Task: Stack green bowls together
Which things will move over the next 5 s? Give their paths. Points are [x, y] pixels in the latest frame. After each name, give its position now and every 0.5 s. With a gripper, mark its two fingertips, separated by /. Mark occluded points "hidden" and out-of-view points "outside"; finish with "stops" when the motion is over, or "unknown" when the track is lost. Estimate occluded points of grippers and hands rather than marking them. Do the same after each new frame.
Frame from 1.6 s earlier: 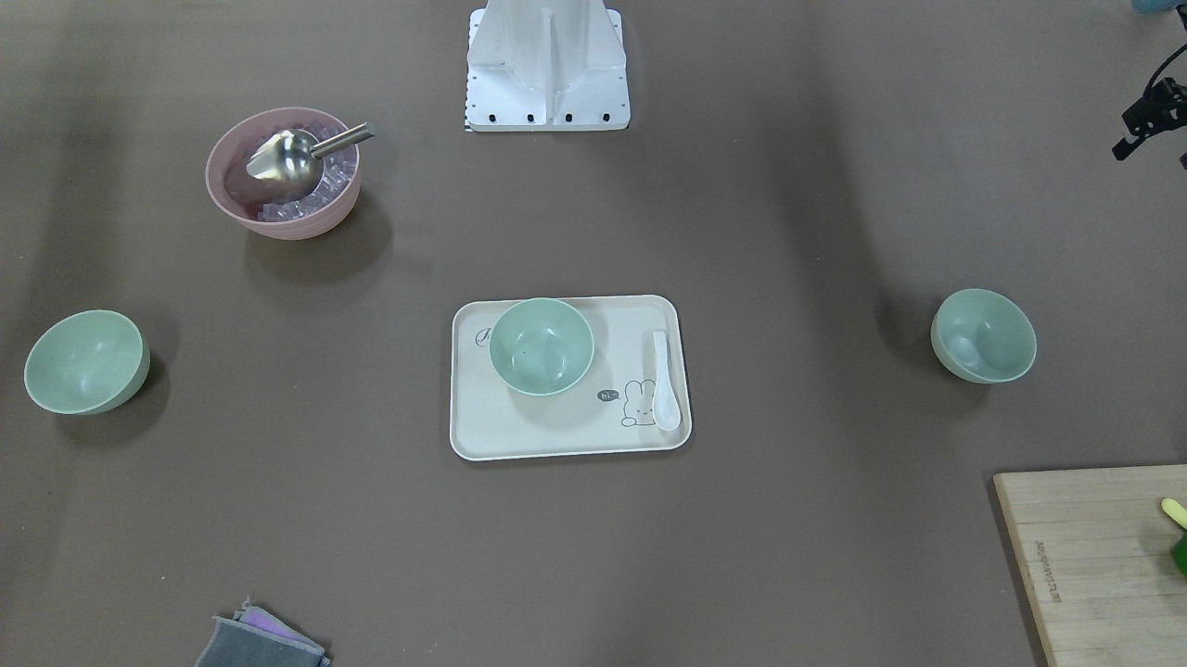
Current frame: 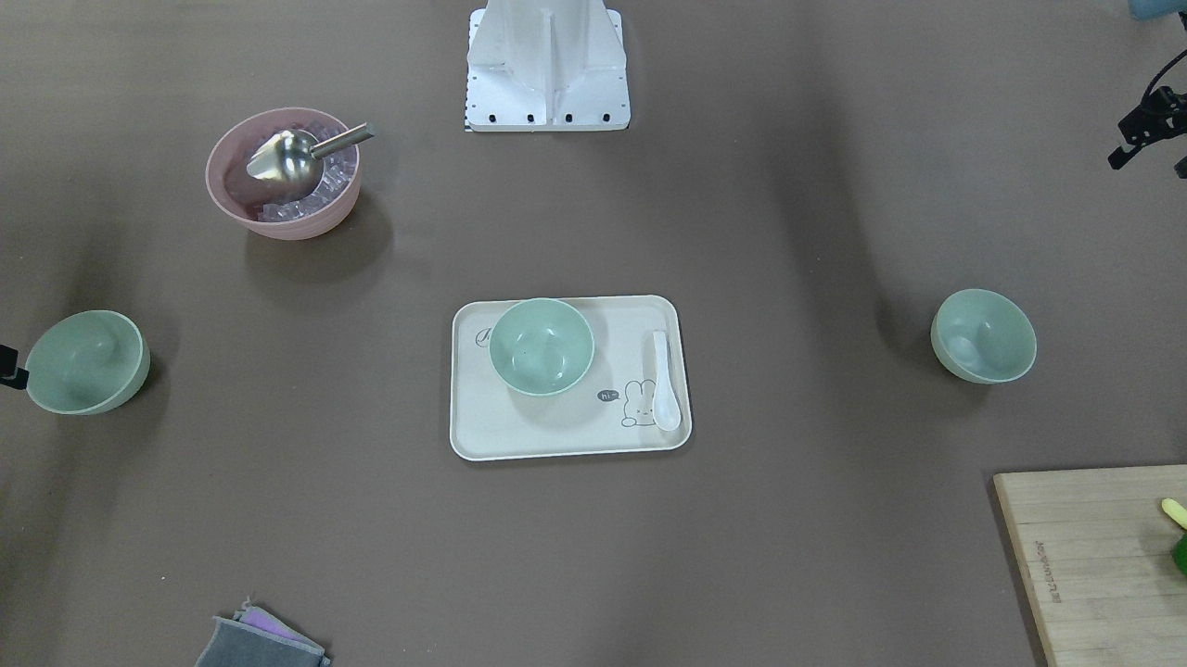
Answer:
green bowl: [87, 361] [89, 361] [90, 361] [158, 350] [249, 333] [336, 320] [407, 316] [478, 312] [527, 315] [538, 329] [545, 341]
green bowl: [983, 335] [983, 335] [983, 335] [983, 335] [983, 335] [969, 335] [897, 334] [825, 332] [741, 318] [656, 286] [627, 277]
robot's left gripper: [1175, 175]/[1113, 166] [1174, 176]/[1112, 167] [1172, 178]/[1111, 169] [1123, 221]/[1065, 216] [1074, 300]/[1023, 301] [1048, 341]/[1005, 343] [1017, 346]/[1014, 346] [926, 346]/[924, 347] [777, 304]/[775, 305] [695, 276]/[692, 276] [671, 265]/[668, 266]
robot's right gripper: [39, 383]/outside [67, 375]/[1, 381] [60, 372]/[32, 374] [69, 373]/[66, 373] [185, 353]/[182, 353] [300, 316]/[297, 316] [408, 284]/[405, 284] [463, 284]/[460, 283] [481, 316]/[478, 316] [497, 322]/[494, 322] [513, 325]/[495, 323]

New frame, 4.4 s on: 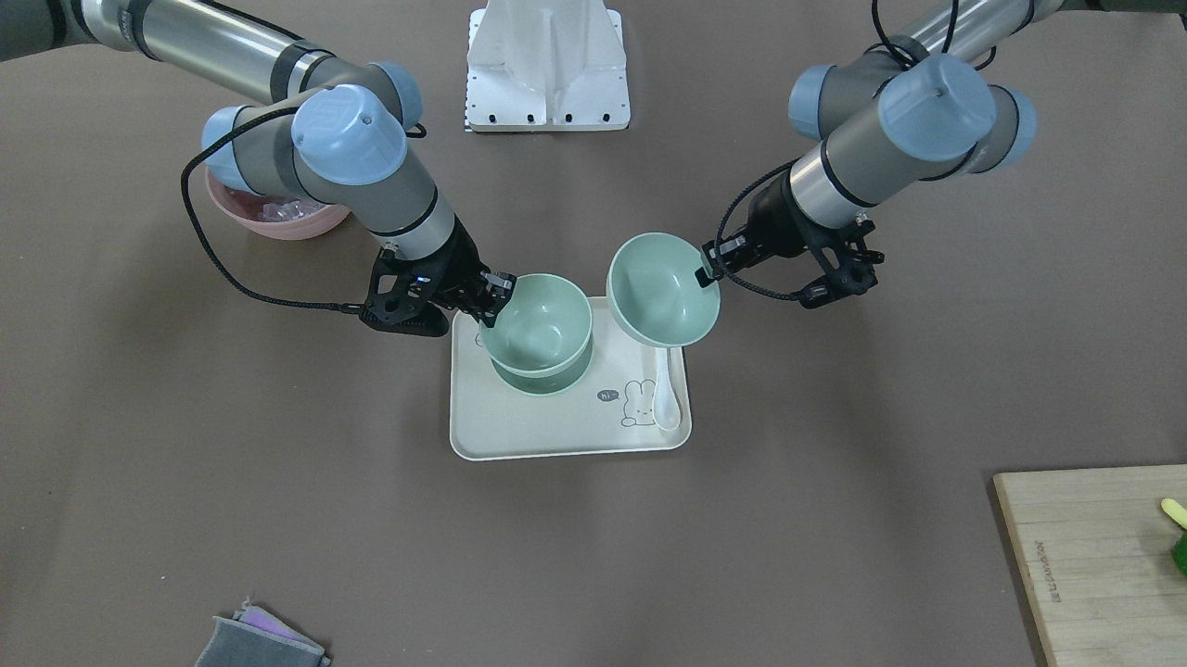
green bowl: [662, 289] [634, 278] [598, 286] [560, 297] [535, 308] [538, 322] [542, 335] stops
robot's left gripper: [706, 280]/[704, 280] [679, 267]/[676, 268] [634, 263]/[631, 264] [597, 277]/[594, 278] [580, 298]/[577, 299] [588, 309]/[576, 312] [673, 314]/[618, 325] [962, 287]/[901, 278] [1146, 227]/[1078, 213] [1185, 198]/[1117, 187] [1180, 184]/[1117, 175]
robot's right gripper: [491, 322]/[488, 322] [506, 324]/[501, 323] [458, 327]/[402, 321] [313, 326]/[251, 321] [274, 318]/[213, 313] [259, 313]/[198, 307] [220, 298]/[160, 294] [92, 293]/[25, 299] outside outside outside

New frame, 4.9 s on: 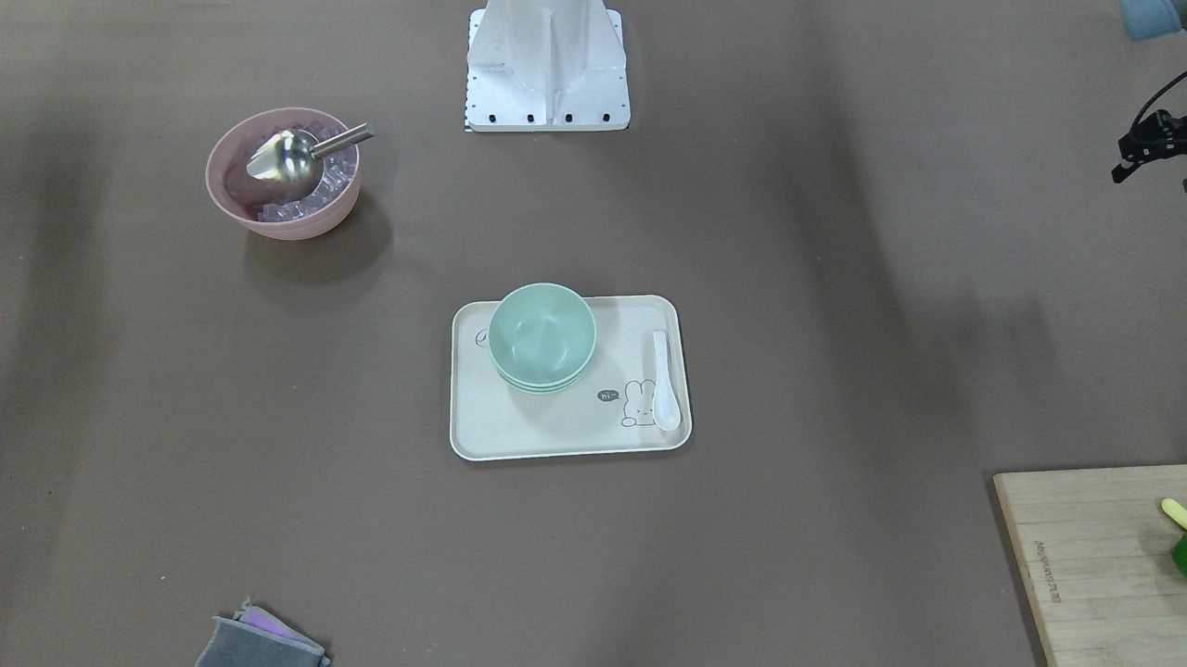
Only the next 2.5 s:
robot's left gripper: [1180, 186]/[1116, 176] outside/[1141, 166] outside/[1158, 159] outside/[1169, 158] stops

